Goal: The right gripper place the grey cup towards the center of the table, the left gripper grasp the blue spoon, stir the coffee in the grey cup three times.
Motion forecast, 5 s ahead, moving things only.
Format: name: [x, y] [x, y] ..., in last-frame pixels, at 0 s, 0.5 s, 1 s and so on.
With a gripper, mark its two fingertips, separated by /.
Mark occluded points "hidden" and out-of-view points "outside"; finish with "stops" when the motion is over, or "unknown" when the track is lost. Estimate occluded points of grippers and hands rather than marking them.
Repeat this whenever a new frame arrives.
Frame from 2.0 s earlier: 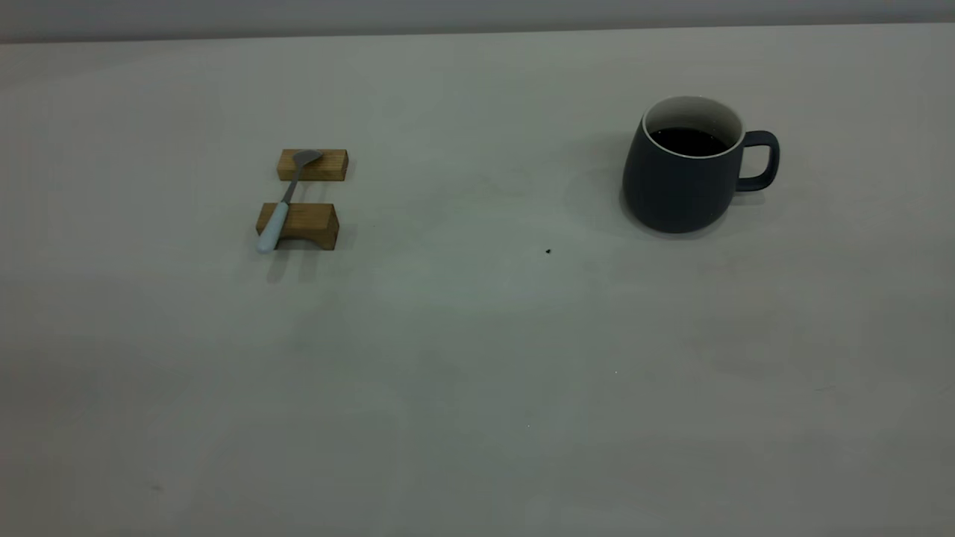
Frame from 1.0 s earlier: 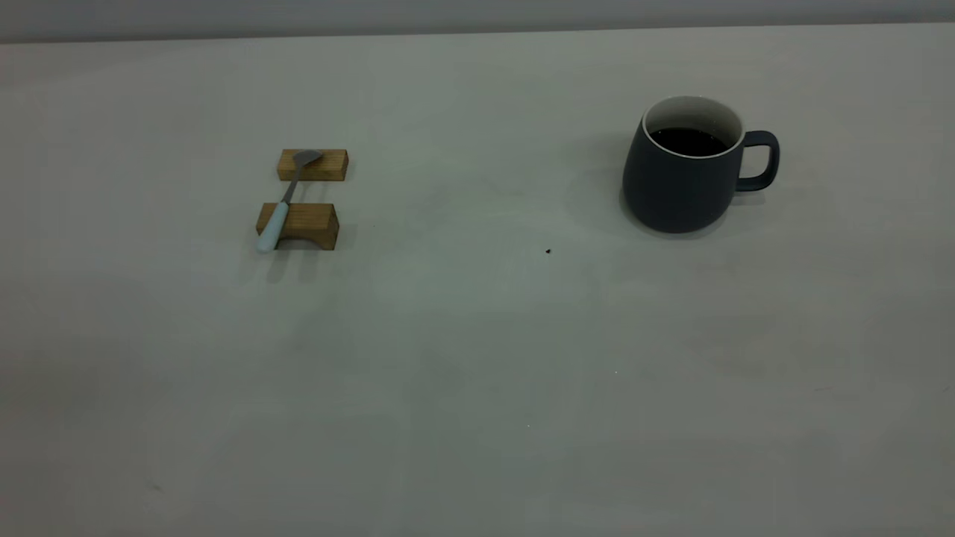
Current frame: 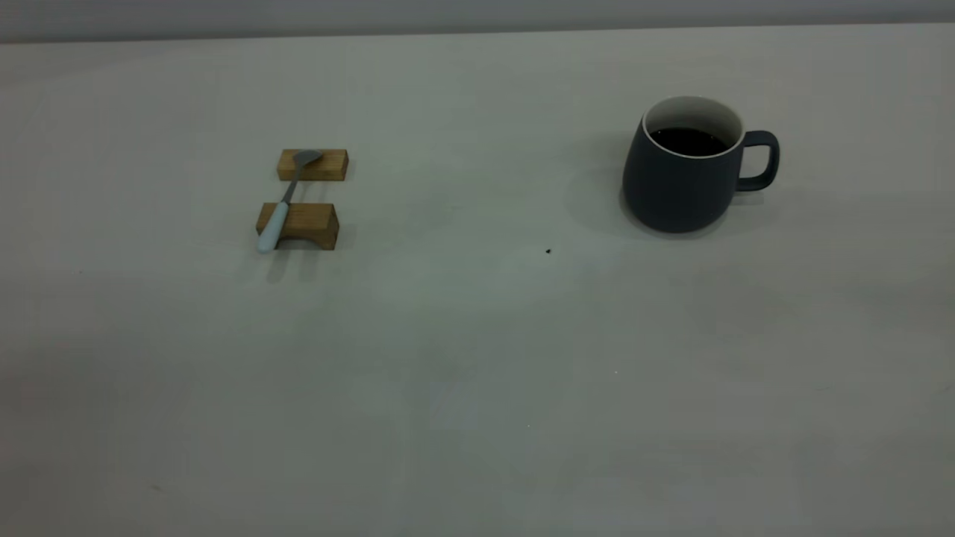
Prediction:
dark grey cup of coffee: [694, 164] [694, 164] [694, 164] [694, 164] [686, 164] [637, 160] [550, 173] [516, 175] stops
robot's right gripper: outside outside [896, 39]/outside [799, 137]/[791, 86] [762, 161]/[761, 119] [698, 193]/[696, 153] [601, 205]/[598, 162] [568, 201]/[570, 158] [660, 87]/[679, 56] outside outside

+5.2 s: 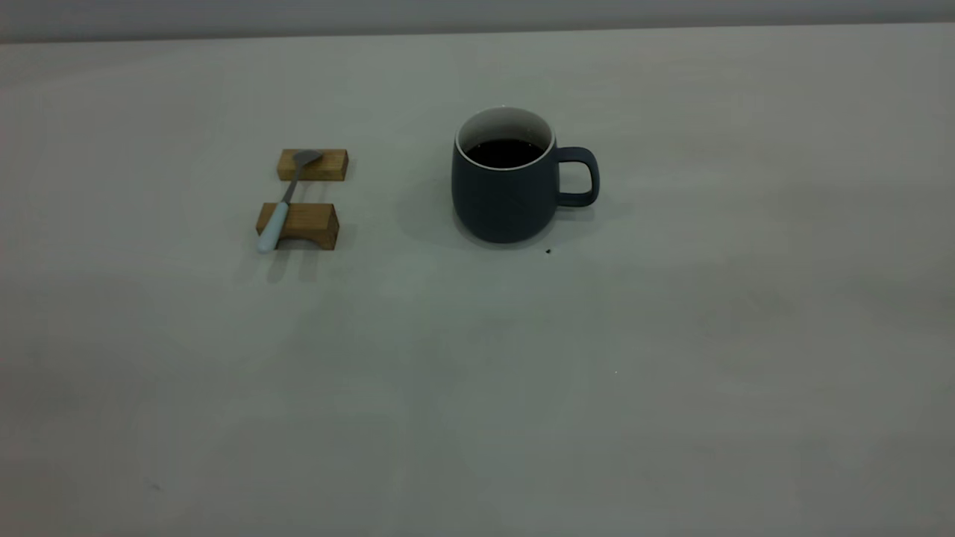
robot's left gripper: outside outside outside outside outside outside outside [106, 181]/[183, 172] [217, 234]/[283, 232] [244, 251]/[306, 250] [263, 250]/[308, 248]

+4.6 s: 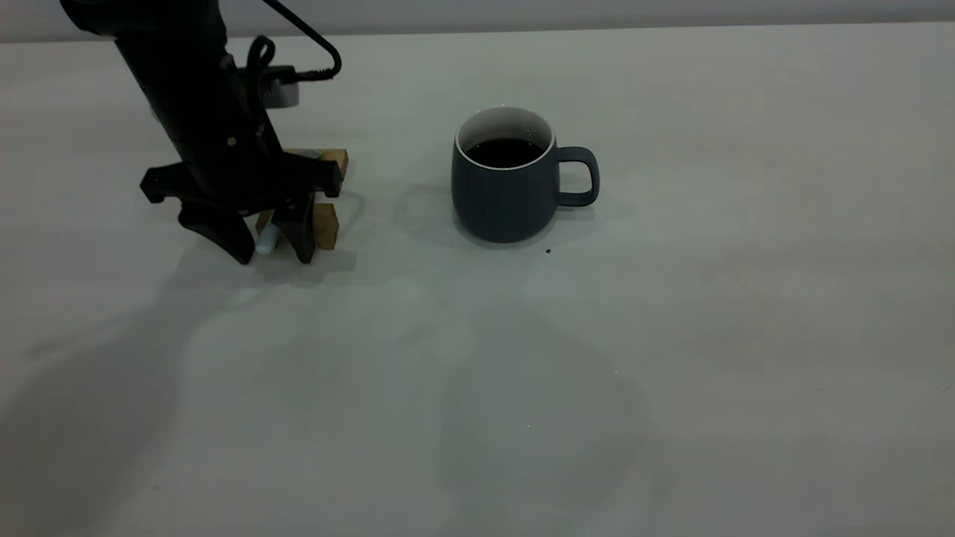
blue-handled spoon: [286, 201] [283, 201] [273, 145] [367, 43] [429, 15] [476, 7] [516, 62] [507, 110] [509, 135] [520, 157] [488, 157]
robot's left gripper: [249, 254]/[310, 253] [269, 257]/[295, 255] [257, 229]/[273, 229] [351, 98]/[366, 91] outside outside outside [591, 76]/[589, 68] [577, 70]/[573, 63] [609, 107]/[608, 98] [551, 101]/[550, 95]

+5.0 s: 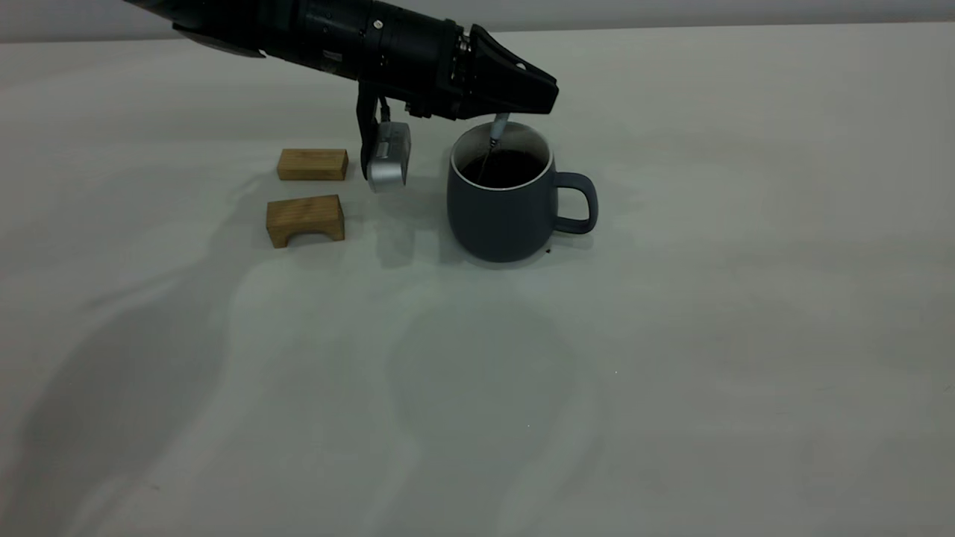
blue-handled spoon: [488, 157] [512, 148] [492, 167] [507, 162] [499, 168] [520, 161] [532, 156] stops
robot's left gripper: [551, 101]/[550, 95] [587, 88]/[585, 80] [553, 114]/[554, 108] [577, 101]/[575, 94] [571, 125]/[571, 117] [548, 136]/[551, 122] [534, 151]/[546, 108] outside outside outside outside

